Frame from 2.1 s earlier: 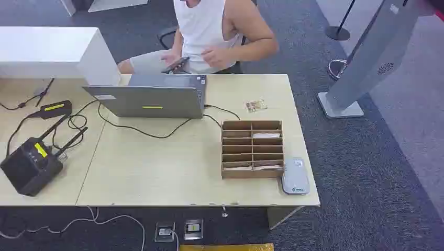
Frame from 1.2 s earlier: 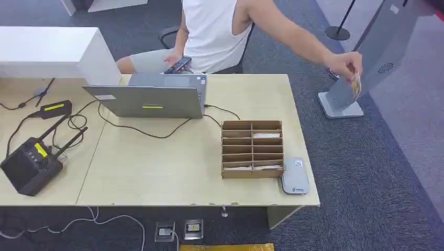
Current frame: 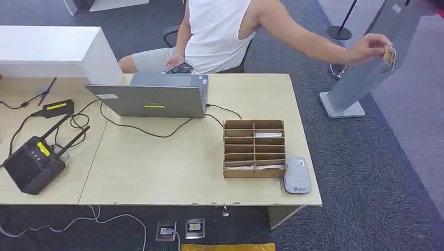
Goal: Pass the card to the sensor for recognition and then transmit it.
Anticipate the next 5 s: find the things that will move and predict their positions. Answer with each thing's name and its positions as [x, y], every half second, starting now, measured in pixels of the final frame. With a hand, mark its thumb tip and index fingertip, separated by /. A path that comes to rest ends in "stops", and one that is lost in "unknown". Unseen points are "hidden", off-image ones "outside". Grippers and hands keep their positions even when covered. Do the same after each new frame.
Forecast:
gold patterned card: [389, 55] hidden [340, 18] [318, 20] [307, 21] [304, 32] [310, 78] [314, 120] [314, 146] [311, 156] [305, 164]
robot hand: outside [398, 21]/[409, 1] [347, 31]/[379, 1] [325, 30]/[343, 1] [316, 24]/[321, 10] [312, 33]/[316, 23] [317, 77]/[319, 68] [320, 119]/[321, 109] [320, 144]/[319, 135] [315, 156]/[313, 148] [308, 167]/[303, 161]
human hand on the left: [167, 64]/[171, 71] [165, 64]/[171, 71] [165, 63]/[170, 70] [166, 63]/[171, 70] [166, 63]/[170, 70] [165, 44]/[161, 57] [158, 46]/[155, 57] [152, 50]/[153, 59] stops
human hand on the right: [384, 51]/[392, 45] [373, 11]/[382, 8] [340, 12]/[347, 7] [316, 16]/[325, 7] [298, 16]/[308, 8] [204, 46]/[201, 53] [175, 56]/[166, 64] [170, 57]/[158, 64] [169, 59]/[155, 64] [172, 56]/[155, 62] [175, 53]/[155, 61]

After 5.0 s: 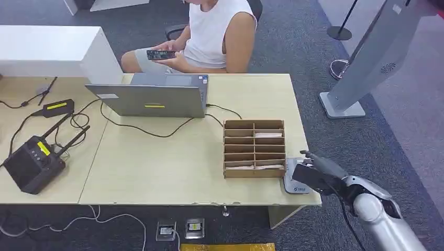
gold patterned card: [305, 164] [298, 168] [292, 171] [294, 160] [306, 121] [302, 68] [284, 47] [271, 55] hidden [250, 94] [251, 98]
robot hand: [308, 167]/[303, 161] [300, 171]/[296, 164] [295, 173]/[290, 168] [297, 163]/[292, 157] [309, 124]/[307, 116] [307, 70]/[306, 62] [287, 51]/[284, 43] [274, 59]/[270, 50] [269, 71]/[266, 49] [270, 78]/[268, 44] [269, 79]/[279, 35]
human hand on the left: [152, 48]/[153, 59] [151, 49]/[153, 58] [152, 48]/[153, 58] [153, 48]/[153, 59] [152, 48]/[153, 59] [156, 51]/[158, 60] [158, 51]/[160, 59] [161, 50]/[161, 60] [160, 50]/[162, 59] [160, 52]/[162, 61] [161, 54]/[162, 63]
human hand on the right: [175, 53]/[155, 61] [172, 54]/[154, 60] [171, 55]/[154, 60] [171, 54]/[155, 61] [171, 56]/[155, 61] [185, 49]/[178, 54] [239, 46]/[245, 46] [263, 53]/[272, 53] [259, 61]/[267, 64] [257, 78]/[261, 83] [228, 60]/[228, 66]

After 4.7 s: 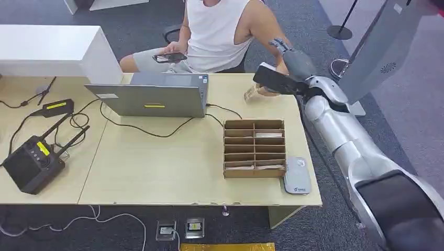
robot hand: [271, 78]/[270, 43] [268, 80]/[284, 30] [286, 109]/[306, 55] [284, 134]/[299, 80] [287, 157]/[286, 112] [279, 183]/[277, 144] [269, 187]/[273, 144] [261, 190]/[267, 148] [261, 188]/[268, 147] [264, 181]/[270, 142] [265, 178]/[269, 148]
human hand on the left: [161, 53]/[162, 62] [162, 55]/[162, 64] [157, 56]/[158, 67] [157, 59]/[159, 69] [160, 57]/[159, 68] [153, 57]/[160, 71] [161, 56]/[163, 70] stops
human hand on the right: [255, 87]/[257, 92] [210, 42]/[208, 48] [173, 62]/[164, 71] [172, 62]/[167, 71] [174, 56]/[164, 69] [195, 10]/[184, 17] [194, 2]/[195, 3] outside outside [231, 72]/[234, 78] [232, 71]/[235, 78]

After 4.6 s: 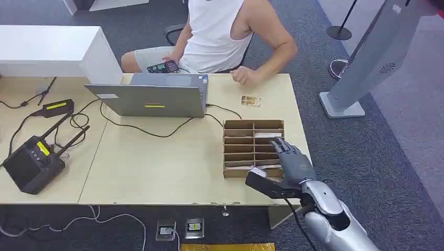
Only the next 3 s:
white card: [268, 168] [268, 168] [268, 168] [270, 160] [279, 120] [289, 79] [295, 55]
robot hand: [264, 180]/[271, 141] [265, 178]/[269, 150] [265, 176]/[267, 158] [268, 167]/[268, 156] [278, 125]/[279, 115] [288, 84]/[290, 73] [294, 60]/[297, 49]
human hand on the right: [231, 72]/[234, 78] [233, 71]/[235, 78] [234, 69]/[236, 78] [240, 67]/[242, 75] [260, 61]/[266, 65] [279, 56]/[291, 54] [291, 53]/[305, 47]

